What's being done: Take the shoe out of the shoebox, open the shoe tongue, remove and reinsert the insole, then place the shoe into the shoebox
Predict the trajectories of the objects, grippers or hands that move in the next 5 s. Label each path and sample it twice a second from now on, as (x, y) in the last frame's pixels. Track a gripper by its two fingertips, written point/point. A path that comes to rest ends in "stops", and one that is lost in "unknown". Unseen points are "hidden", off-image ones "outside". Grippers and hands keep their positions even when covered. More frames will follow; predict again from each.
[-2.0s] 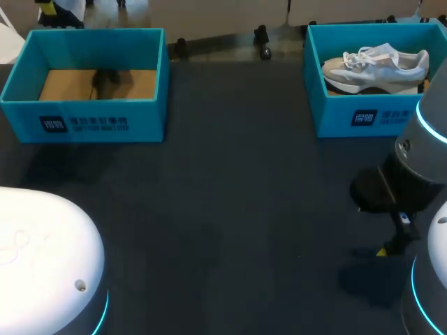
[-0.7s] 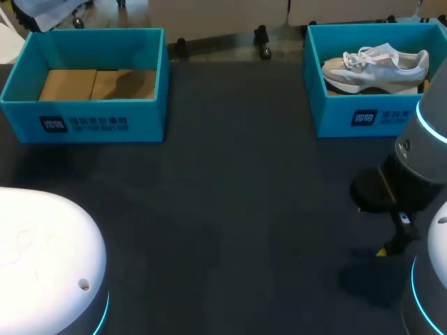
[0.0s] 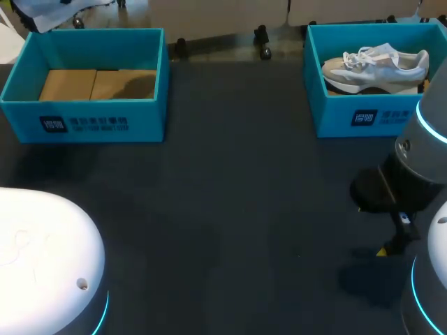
white sneaker with black logo: (59, 1) (67, 8) (70, 18) (74, 28) (77, 38) (79, 44) (81, 49) (81, 55) (79, 61) (78, 69) (79, 77)
robot's left gripper: (17, 7)/(9, 9) outside outside (6, 17)/outside (15, 36)/(9, 35) (16, 36)/(10, 34) (23, 47)/(17, 46) (28, 53)/(22, 51) (25, 56)/(18, 55) (20, 68)/(14, 67) (22, 76)/(16, 75)

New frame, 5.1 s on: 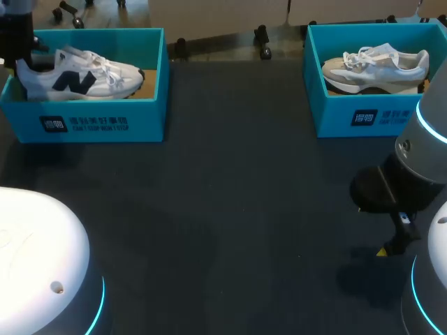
white sneaker with black logo: (80, 77) (82, 79) (85, 81) (88, 82) (86, 84) (84, 91) (86, 97) (88, 99) (89, 101) stops
robot's left gripper: (23, 77)/(16, 76) (26, 79)/(20, 78) (29, 80)/(23, 79) (34, 79)/(27, 78) (32, 85)/(26, 84) (29, 91)/(23, 90) (34, 98)/(27, 97) (37, 103)/(31, 102) (40, 107)/(34, 106) (40, 108)/(34, 107) (47, 104)/(25, 100)

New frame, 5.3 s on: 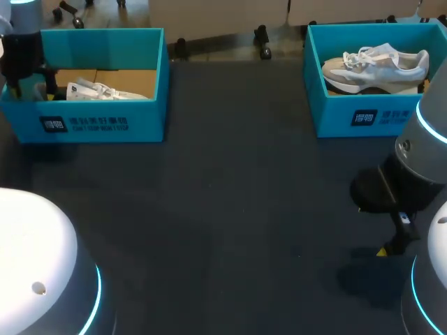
robot's left gripper: (49, 101)/(20, 97) (46, 86)/(14, 83) (34, 75)/outside (16, 75)/outside (12, 78)/outside (13, 78)/outside stops
robot's right gripper: (381, 253)/(365, 213) (381, 253)/(365, 213) (381, 253)/(365, 213) (381, 253)/(365, 213) (383, 251)/(366, 211) (403, 225)/(381, 188) (416, 203)/(392, 168) (419, 196)/(394, 162) (431, 165)/(405, 133) (441, 122)/(410, 96) (441, 108)/(406, 88)

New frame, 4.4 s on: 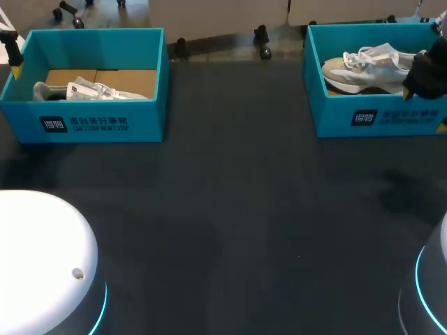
robot's right gripper: (438, 128)/(409, 100) (439, 108)/(406, 86) (441, 100)/(406, 82) (446, 88)/(424, 61) (440, 87)/(433, 56) (431, 67)/(439, 41) (431, 60)/outside (427, 50)/outside (424, 48)/outside (417, 49)/outside (410, 54)/(443, 46)

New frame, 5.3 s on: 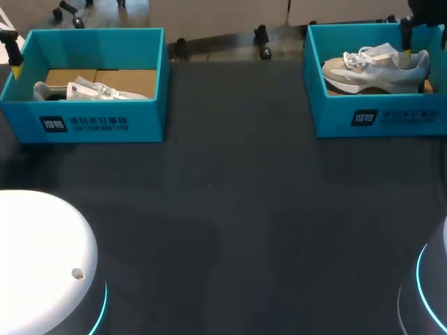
beige and white sneaker: (376, 72) (376, 72) (376, 72) (376, 72) (376, 72) (376, 72) (373, 71) (372, 70) (372, 70) (376, 69) (383, 53)
robot's right gripper: (410, 56)/(441, 49) (415, 61)/(436, 56) (416, 65)/(435, 61) (414, 70)/(433, 66) (411, 74)/(432, 71) (410, 76)/(430, 75) (410, 76)/(426, 74) (407, 76)/(431, 75) (410, 80)/(425, 79) (418, 74)/(424, 74) (434, 54)/(440, 53)

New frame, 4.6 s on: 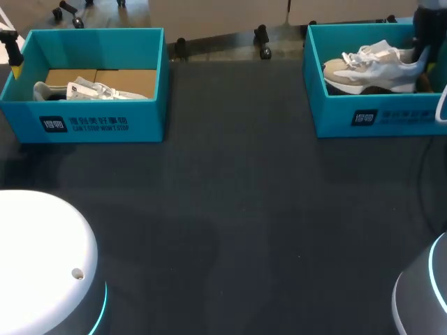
beige and white sneaker: (376, 69) (384, 48) (392, 28) (376, 32) (356, 42) (335, 52) (312, 78) (289, 107) (267, 135) (248, 159) (230, 184)
robot's right gripper: (420, 71)/(426, 71) (438, 48)/(444, 48) outside outside (422, 26)/(429, 26) (396, 61)/(404, 61) (394, 67)/(402, 67) (364, 98)/(371, 98) (325, 141)/(332, 141) (322, 144)/(329, 145) (299, 181)/(306, 181)

